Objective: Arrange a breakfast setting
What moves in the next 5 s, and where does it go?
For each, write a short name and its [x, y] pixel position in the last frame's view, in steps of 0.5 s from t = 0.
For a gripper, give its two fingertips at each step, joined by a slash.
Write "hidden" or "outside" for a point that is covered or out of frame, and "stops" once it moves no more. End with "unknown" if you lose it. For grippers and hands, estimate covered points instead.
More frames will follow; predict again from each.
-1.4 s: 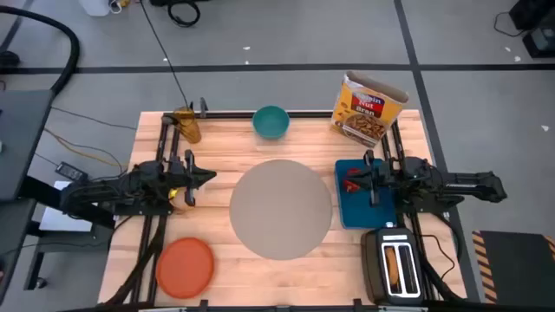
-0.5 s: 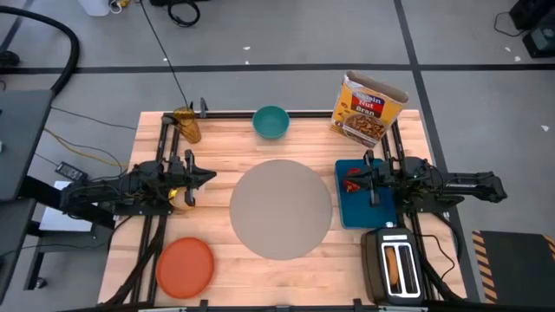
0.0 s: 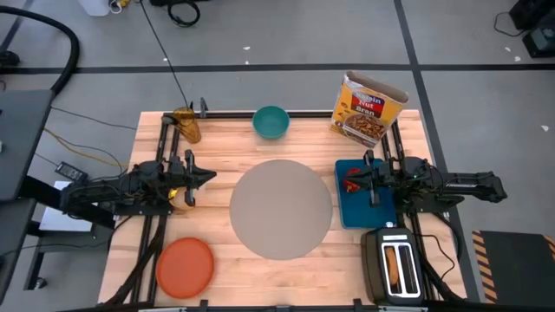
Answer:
teal bowl: [271, 122] [271, 122] [271, 122] [271, 122] [271, 122] [271, 122] [271, 122] [271, 122] [271, 122] [271, 122] [272, 135]
robot's left gripper: [217, 174]/[217, 175] [217, 174]/[217, 175] [217, 174]/[217, 175] [217, 174]/[217, 175] [215, 171]/[215, 173] [212, 167]/[212, 169] [209, 165]/[209, 166] [209, 164]/[209, 166] [209, 164]/[209, 166] [208, 164]/[208, 165] [194, 155]/[193, 157]
robot's right gripper: [344, 177]/[344, 176] [344, 177]/[344, 176] [344, 177]/[344, 176] [344, 177]/[344, 176] [344, 177]/[344, 176] [347, 168]/[347, 167] [342, 160]/[342, 159] [292, 170]/[292, 169] [269, 170]/[269, 168] [268, 148]/[270, 139] [271, 145]/[271, 138]

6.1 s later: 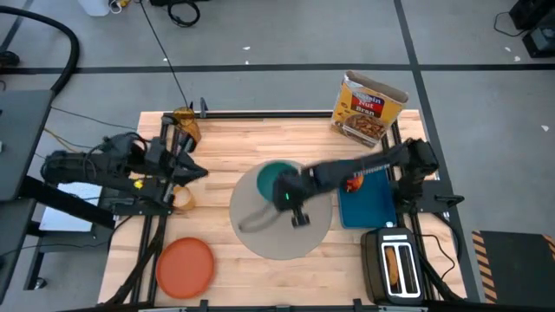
teal bowl: [278, 182] [284, 202] [278, 194] [284, 191] [288, 182] stops
robot's left gripper: [212, 175]/[212, 176] [227, 189]/[226, 190] [231, 188]/[230, 190] [231, 185]/[230, 187] [229, 189]/[228, 190] [227, 199]/[226, 201] [224, 256]/[224, 256] [216, 305]/[216, 305] [212, 293]/[214, 294] [204, 279]/[213, 283] [209, 278]/[215, 281]
robot's right gripper: [282, 206]/[282, 206] [289, 222]/[289, 222] [284, 215]/[284, 215] [286, 211]/[286, 211] [289, 203]/[289, 202] [288, 205]/[287, 200] [296, 203]/[292, 189] [295, 187]/[292, 172] [313, 218]/[310, 201] [332, 234]/[331, 217] [331, 229]/[330, 212]

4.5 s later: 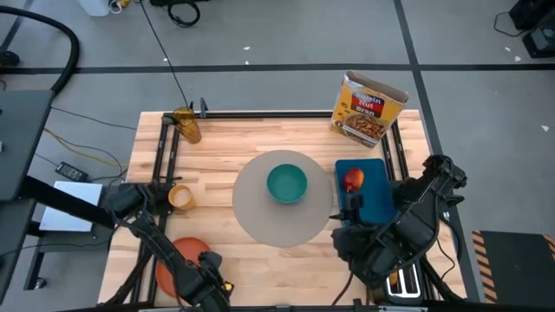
orange plate: [185, 268] [185, 268] [184, 268] [220, 256] [247, 238] [256, 228] [256, 224] stops
robot's left gripper: [204, 279]/[213, 283] [209, 278]/[215, 281] [209, 279]/[210, 279] [221, 281]/[221, 281] [242, 260]/[242, 261] [241, 244]/[240, 245] [245, 242]/[243, 247] [245, 239]/[243, 248] [257, 226]/[259, 236] [250, 227]/[253, 238] [251, 228]/[254, 238]
robot's right gripper: [332, 234]/[331, 217] [331, 229]/[330, 212] [333, 228]/[331, 212] [338, 221]/[336, 204] [333, 224]/[334, 207] [340, 239]/[343, 223] [339, 224]/[347, 206] [343, 191]/[354, 171] [368, 197]/[358, 183] [351, 200]/[345, 194] [348, 193]/[345, 190]

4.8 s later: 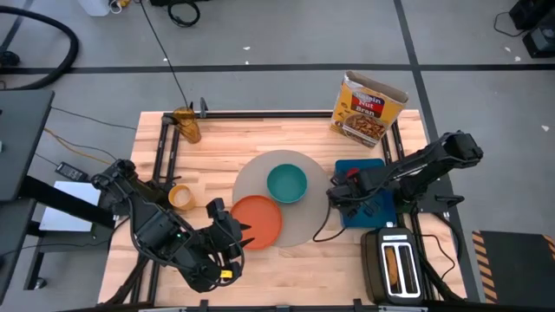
red apple: [353, 179] hidden hidden hidden [320, 170] [270, 156] [259, 156] [259, 158] stops
robot's left gripper: [250, 227]/[254, 238] [251, 227]/[254, 238] [251, 228]/[254, 238] [249, 220]/[253, 230] [219, 194]/[223, 203] [208, 171]/[211, 179] [202, 139]/[207, 147] stops
robot's right gripper: [351, 197]/[347, 193] [349, 193]/[346, 190] [348, 189]/[347, 189] [351, 180]/[351, 180] [314, 169]/[314, 168] [264, 145]/[264, 145] [256, 150]/[256, 149] [257, 149]/[257, 149] [257, 152]/[257, 152] [256, 152]/[257, 150] [252, 156]/[254, 151]

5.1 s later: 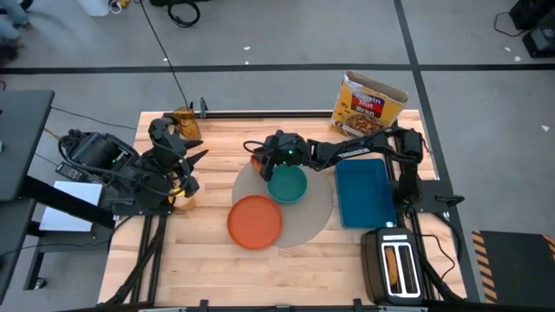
small yellow cup: [182, 198] hidden hidden hidden hidden hidden hidden [212, 201] [220, 203] [227, 205] [232, 205]
robot's left gripper: [203, 143]/[208, 151] [208, 177]/[211, 185] [184, 205]/[193, 216] [186, 200]/[194, 208] [185, 200]/[191, 207] [189, 203]/[190, 203] [195, 205]/[195, 206] [212, 208]/[212, 209] [219, 218]/[219, 219] [225, 220]/[225, 220] [229, 216]/[228, 216]
robot's right gripper: [251, 155]/[254, 150] [262, 164]/[263, 156] [271, 191]/[271, 182] [269, 202]/[269, 192] [269, 201]/[269, 191] [269, 201]/[269, 191] [267, 203]/[266, 193] [248, 210]/[248, 196] [234, 219]/[232, 194] [227, 222]/[223, 197] [227, 223]/[224, 199]

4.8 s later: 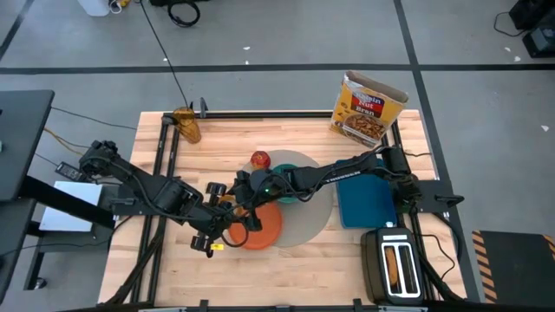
small yellow cup: [232, 206] [234, 204] [238, 195] [245, 175] [251, 155] [290, 143] [304, 146] [304, 149] stops
robot's left gripper: [227, 218]/[226, 219] [229, 214]/[229, 215] [229, 213]/[229, 214] [224, 202]/[223, 215] [211, 178]/[208, 192] [230, 153]/[232, 165] [249, 134]/[254, 144] [255, 133]/[260, 143] [253, 126]/[258, 135] [251, 129]/[256, 138] [247, 132]/[253, 144]
robot's right gripper: [227, 222]/[223, 198] [228, 223]/[224, 198] [226, 218]/[223, 197] [228, 212]/[227, 191] [245, 166]/[250, 146] [285, 147]/[294, 132] [297, 153]/[303, 140] stops

